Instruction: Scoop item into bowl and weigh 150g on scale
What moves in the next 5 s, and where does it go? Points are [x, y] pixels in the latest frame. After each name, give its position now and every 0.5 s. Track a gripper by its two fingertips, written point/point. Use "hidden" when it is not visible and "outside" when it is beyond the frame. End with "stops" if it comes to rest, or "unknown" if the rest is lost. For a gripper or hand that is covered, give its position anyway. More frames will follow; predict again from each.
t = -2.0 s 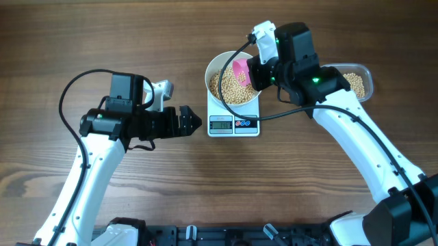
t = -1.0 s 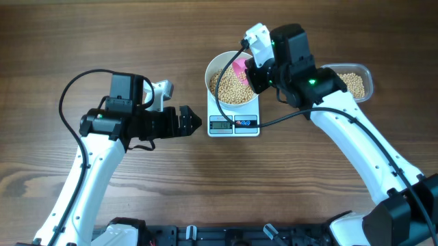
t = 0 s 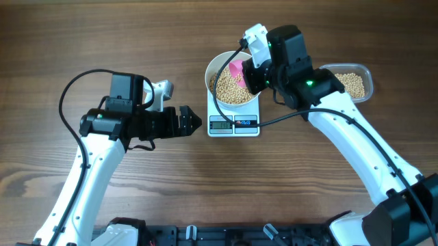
pink plastic scoop: [244, 73] [243, 74] [242, 73] [242, 74] [243, 72] [242, 71] [240, 70] [253, 55] [296, 55] [340, 64] [375, 71]
robot's right gripper: [245, 64]/[245, 64] [243, 65]/[243, 65] [242, 63]/[242, 63] [242, 64]/[242, 64] [243, 63]/[243, 63] [241, 63]/[242, 63] [238, 61]/[239, 61] [256, 44]/[257, 44] [355, 45]/[355, 45] [381, 65]/[381, 65] [374, 60]/[374, 60]

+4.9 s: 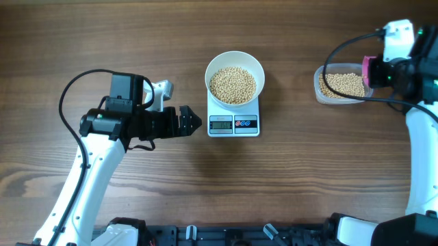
pink plastic scoop: [375, 71] hidden [352, 63] [310, 107] [307, 122] [300, 130] [300, 132] [308, 131] stops
robot's right gripper: [378, 60]/[378, 60] [366, 61]/[366, 61] [355, 52]/[355, 52] [320, 97]/[320, 97] [316, 108]/[316, 108] [306, 118]/[309, 119] [298, 117]/[322, 122] [322, 109]/[355, 118] [337, 91]/[373, 102] [341, 144]/[382, 154] [337, 163]/[369, 186]

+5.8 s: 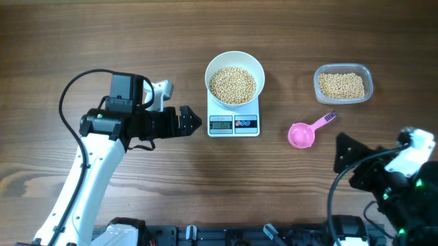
robot's right gripper: [338, 134]/[375, 144] [318, 123]/[356, 119] [321, 121]/[358, 120] [320, 124]/[355, 125] [324, 124]/[362, 125] stops

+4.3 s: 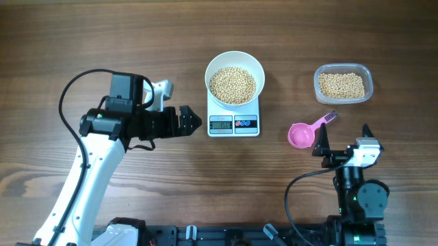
robot's left gripper: [173, 126]/[201, 122] [173, 126]/[200, 122] [153, 112]/[186, 119] [145, 120]/[180, 134] [129, 120]/[167, 130] [126, 121]/[164, 130] [118, 127]/[155, 130] [113, 131]/[150, 130] stops

